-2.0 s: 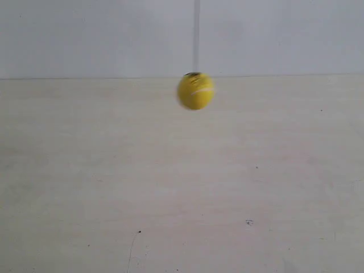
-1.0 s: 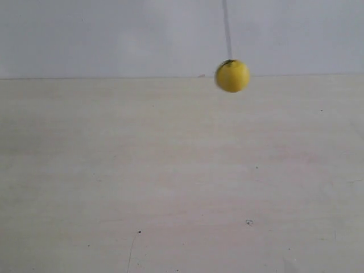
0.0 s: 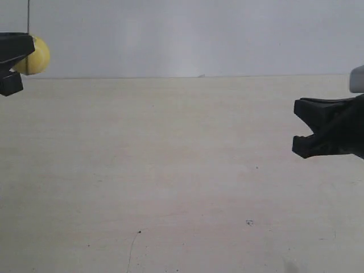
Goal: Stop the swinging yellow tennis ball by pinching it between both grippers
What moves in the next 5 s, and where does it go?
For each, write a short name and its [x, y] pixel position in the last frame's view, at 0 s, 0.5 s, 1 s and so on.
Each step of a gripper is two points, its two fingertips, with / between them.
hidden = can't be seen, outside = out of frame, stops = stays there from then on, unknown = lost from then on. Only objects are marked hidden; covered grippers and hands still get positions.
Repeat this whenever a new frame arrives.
yellow tennis ball: [30, 55] [286, 48] [125, 98] [144, 98] [162, 97] [198, 88] [204, 72] [200, 72] [206, 67] [198, 73] [191, 79]
robot's left gripper: [24, 38]/[27, 40] [85, 79]/[86, 81] [109, 82]/[111, 83] [120, 90]/[121, 92] [119, 88]/[120, 90] [124, 98]/[125, 99] [125, 97]/[126, 99] [140, 102]/[141, 104] [139, 104]/[140, 106] [139, 104]/[140, 106] [136, 89]/[137, 91]
robot's right gripper: [298, 104]/[298, 104] [264, 108]/[264, 108] [258, 108]/[258, 108] [254, 98]/[254, 98] [254, 90]/[254, 90] [244, 102]/[244, 102] [235, 81]/[235, 81] [203, 90]/[203, 90] [210, 97]/[210, 97] [211, 94]/[211, 94] [207, 85]/[207, 85]

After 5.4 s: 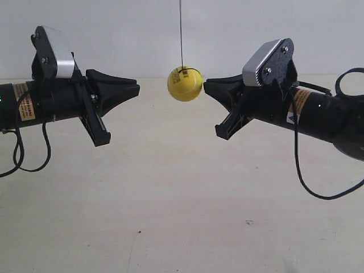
yellow tennis ball: [185, 84] [167, 108] [179, 97] [177, 92] [176, 96] [175, 101] [175, 102] [173, 101] [174, 99] [175, 98] [175, 96]
robot's left gripper: [136, 87]/[138, 89] [139, 81]/[140, 84] [143, 86]/[144, 88] [152, 97]/[153, 99] [153, 97]/[154, 99] [153, 96]/[154, 99] [154, 97]/[155, 99] [154, 97]/[155, 99] [154, 96]/[155, 98] [166, 103]/[167, 105] [163, 105]/[164, 108]
robot's right gripper: [206, 86]/[206, 86] [199, 98]/[199, 98] [193, 101]/[193, 101] [193, 103]/[193, 103] [190, 99]/[190, 99] [191, 103]/[191, 103] [197, 99]/[197, 99] [195, 97]/[195, 97] stops

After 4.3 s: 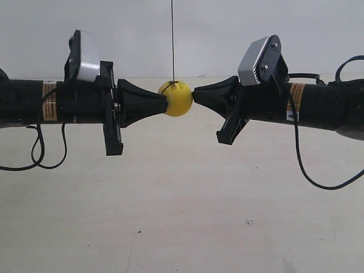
yellow tennis ball: [175, 99] [175, 96] [176, 96] [177, 98] [177, 101] [180, 105] [181, 104] [178, 105] [177, 109] stops
robot's left gripper: [167, 103]/[167, 105] [164, 105]/[165, 107] [161, 102]/[162, 104] [160, 102]/[161, 104] [149, 99]/[150, 101] [137, 81]/[137, 83] [66, 23]/[68, 25] outside outside stops
robot's right gripper: [194, 95]/[194, 95] [194, 95]/[194, 95] [194, 95]/[194, 95] [194, 95]/[194, 95] [202, 96]/[202, 96] [226, 78]/[226, 78] [253, 23]/[253, 23] outside [344, 34]/[344, 34] [354, 29]/[354, 29] outside

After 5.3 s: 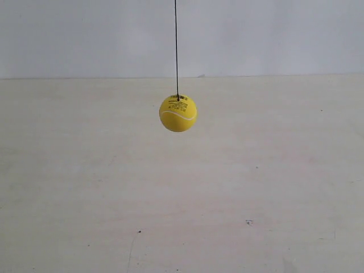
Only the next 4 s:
yellow tennis ball: [178, 113] [184, 110] [183, 97] [192, 117] [194, 119] [187, 121] [193, 128] [200, 138] [200, 146]

